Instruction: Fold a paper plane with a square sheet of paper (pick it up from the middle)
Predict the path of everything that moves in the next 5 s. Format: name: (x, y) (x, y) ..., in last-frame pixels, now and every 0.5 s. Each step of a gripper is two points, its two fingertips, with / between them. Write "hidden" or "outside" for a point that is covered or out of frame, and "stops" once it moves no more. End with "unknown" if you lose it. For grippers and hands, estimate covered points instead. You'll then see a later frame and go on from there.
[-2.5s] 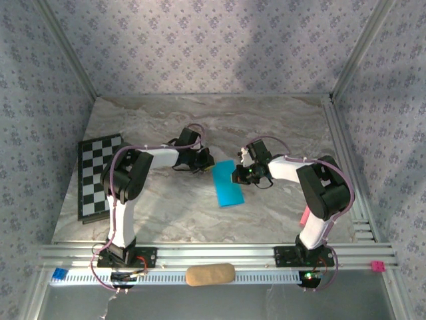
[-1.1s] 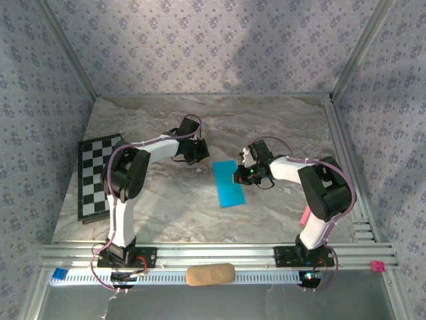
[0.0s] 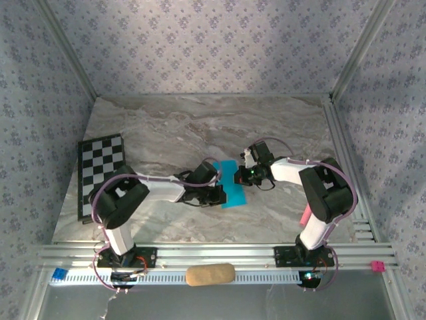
robot's left gripper: (225, 202)/(226, 202) (222, 209)/(223, 209) (207, 178)/(209, 177) (223, 164)/(225, 164) (220, 168)/(222, 167) (219, 171)/(221, 170) (221, 169)/(223, 168) (222, 168)/(224, 167) (223, 167)/(225, 167) (222, 167)/(227, 165) (218, 162)/(225, 163)
robot's right gripper: (236, 182)/(236, 182) (236, 182)/(236, 182) (235, 178)/(240, 180) (247, 185)/(252, 187) (242, 190)/(249, 194) (239, 194)/(247, 199) (235, 189)/(241, 193) (235, 184)/(240, 189) (237, 181)/(241, 185) (238, 184)/(239, 186) (238, 184)/(238, 185)

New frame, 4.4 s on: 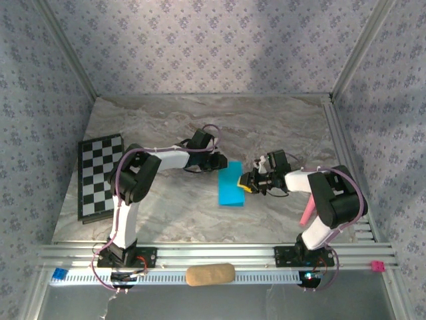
blue sheet of paper: (231, 183) (230, 182) (229, 181) (229, 179) (229, 178) (229, 176) (230, 175) (233, 176) stops
robot's left gripper: (223, 167)/(227, 166) (217, 162)/(225, 161) (226, 185)/(234, 192) (231, 191)/(239, 201) (233, 191)/(237, 196) (235, 194)/(236, 195) (234, 185)/(234, 185) (238, 187)/(239, 187) (239, 187)/(239, 187) (235, 182)/(235, 183) (229, 183)/(230, 183)
robot's right gripper: (238, 184)/(239, 186) (238, 185)/(239, 186) (236, 181)/(237, 182) (236, 181)/(237, 182) (236, 181)/(237, 182) (237, 179)/(238, 180) (250, 174)/(253, 178) (246, 184)/(246, 184) (244, 192)/(245, 192) stops

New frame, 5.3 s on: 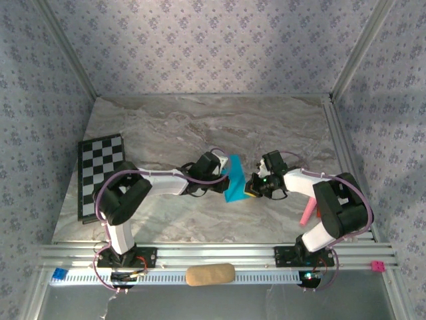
robot's right gripper: (245, 192)/(245, 192) (245, 192)/(245, 192) (245, 192)/(245, 192) (245, 192)/(245, 192) (245, 192)/(245, 192) (243, 183)/(243, 183) (234, 182)/(234, 182) (231, 182)/(231, 182) (234, 185)/(234, 185) (236, 181)/(236, 181) (237, 177)/(237, 177)

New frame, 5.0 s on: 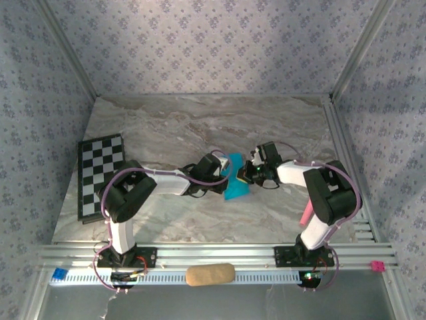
robot's left gripper: (226, 184)/(226, 184) (226, 184)/(226, 184) (226, 184)/(226, 184) (226, 184)/(226, 184) (226, 184)/(226, 184) (226, 184)/(226, 184) (221, 183)/(225, 185) (230, 178)/(230, 178) (236, 185)/(237, 185) (237, 190)/(237, 190) (235, 191)/(236, 191)
robot's right gripper: (237, 177)/(237, 177) (239, 177)/(239, 177) (246, 173)/(246, 173) (239, 175)/(239, 175) (238, 180)/(238, 180) stops

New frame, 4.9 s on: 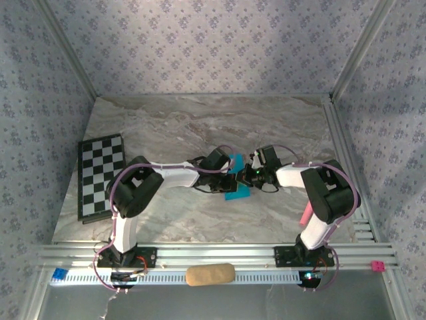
robot's left gripper: (235, 190)/(236, 190) (234, 193)/(234, 192) (230, 197)/(230, 197) (224, 204)/(224, 204) (233, 183)/(233, 183) (230, 192)/(231, 192) (230, 192)/(231, 192) (230, 192)/(230, 192) (229, 193)/(229, 193) (229, 190)/(229, 190) (237, 190)/(237, 190)
robot's right gripper: (236, 180)/(237, 180) (237, 180)/(237, 180) (237, 180)/(237, 180) (237, 180)/(237, 180) (237, 180)/(237, 180) (238, 181)/(238, 181) (236, 185)/(237, 185) (248, 175)/(248, 175) (240, 177)/(240, 177) (242, 180)/(243, 180) (242, 180)/(243, 180)

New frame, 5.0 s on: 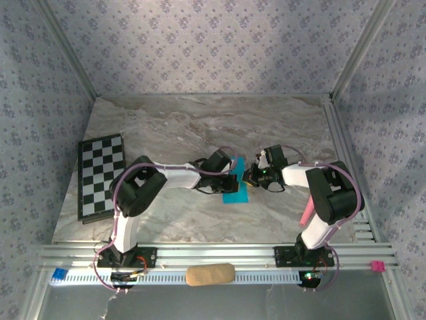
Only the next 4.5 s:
blue sheet of paper: (234, 180) (234, 180) (233, 181) (233, 181) (233, 181) (234, 181) (235, 184) (235, 185) (236, 187) (236, 189)
robot's left gripper: (237, 190)/(237, 190) (233, 195)/(233, 195) (224, 204)/(224, 204) (226, 182)/(226, 182) (225, 190)/(226, 189) (226, 190)/(227, 190) (228, 193)/(229, 193) (227, 179)/(229, 179) (227, 185)/(228, 185) (227, 189)/(228, 189)
robot's right gripper: (242, 180)/(243, 180) (242, 180)/(242, 180) (242, 180)/(242, 180) (241, 180)/(241, 180) (241, 179)/(241, 179) (241, 180)/(241, 180) (246, 173)/(247, 173) (245, 186)/(251, 189) (241, 194)/(247, 198) (242, 198)/(250, 203)

